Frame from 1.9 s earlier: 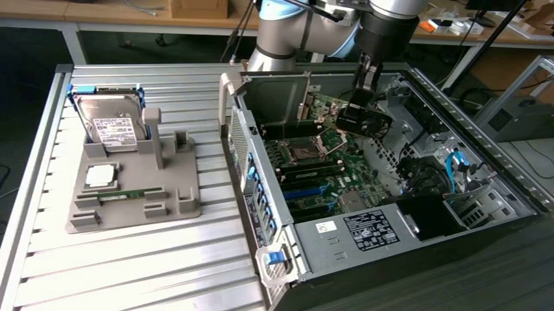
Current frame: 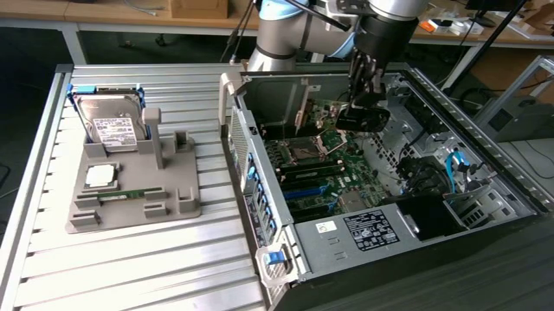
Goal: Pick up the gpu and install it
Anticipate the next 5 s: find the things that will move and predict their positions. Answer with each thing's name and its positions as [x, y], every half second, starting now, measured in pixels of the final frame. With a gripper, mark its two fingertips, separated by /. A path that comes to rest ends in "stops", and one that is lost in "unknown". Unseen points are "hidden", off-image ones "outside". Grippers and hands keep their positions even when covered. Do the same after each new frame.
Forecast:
gripper: [349, 107]/[350, 114] [348, 107]/[350, 113] [348, 107]/[350, 113] [347, 107]/[350, 113] [347, 107]/[350, 113] [347, 107]/[350, 113] [347, 108]/[350, 114] [347, 110]/[350, 116] [346, 111]/[350, 118] [342, 112]/[346, 119] [339, 113]/[343, 120]

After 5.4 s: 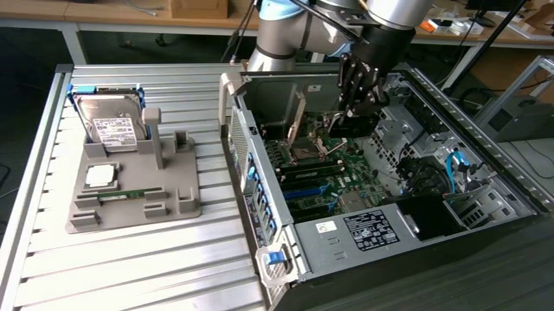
graphics card: [335, 124] [335, 125] [335, 125] [335, 127] [335, 130] [335, 132] [335, 135] [334, 137] [334, 138] stops
gripper: [340, 115]/[344, 122] [340, 116]/[344, 122] [340, 116]/[344, 122] [340, 118]/[344, 124] [340, 121]/[344, 128] [341, 123]/[344, 130] [340, 125]/[344, 132] [340, 127]/[344, 134] [340, 128]/[344, 135] stops

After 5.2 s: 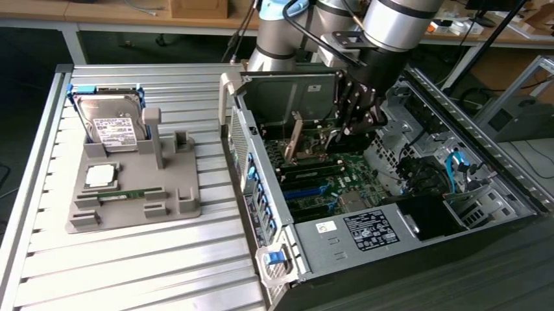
graphics card: [332, 142] [330, 143] [328, 144] [326, 145] [325, 146] [324, 148] [323, 150] [323, 153] [323, 155] stops
gripper: [337, 132]/[340, 139] [336, 133]/[339, 140] [333, 134]/[337, 141] [332, 135]/[335, 142] [330, 136]/[334, 143] [329, 139]/[333, 146] [329, 142]/[333, 149] [329, 146]/[333, 153] [329, 147]/[333, 154] [329, 149]/[333, 156] [329, 151]/[332, 159]

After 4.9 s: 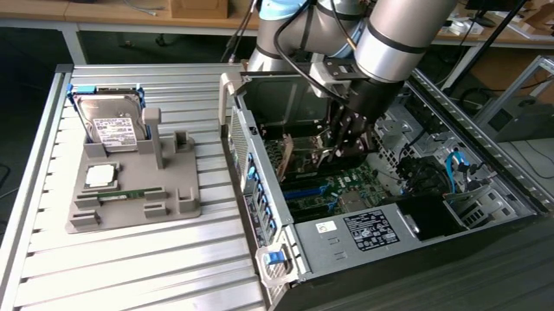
graphics card: [324, 159] [323, 161] [321, 163] [320, 164] [320, 165] [319, 167] [317, 168] [316, 169] [314, 171] stops
gripper: [329, 151]/[332, 158] [328, 153]/[331, 161] [327, 155]/[330, 163] [325, 157]/[329, 165] [324, 159]/[328, 166] [323, 160]/[326, 168] [321, 162]/[325, 170] [319, 163]/[322, 171] [317, 165]/[320, 172] stops

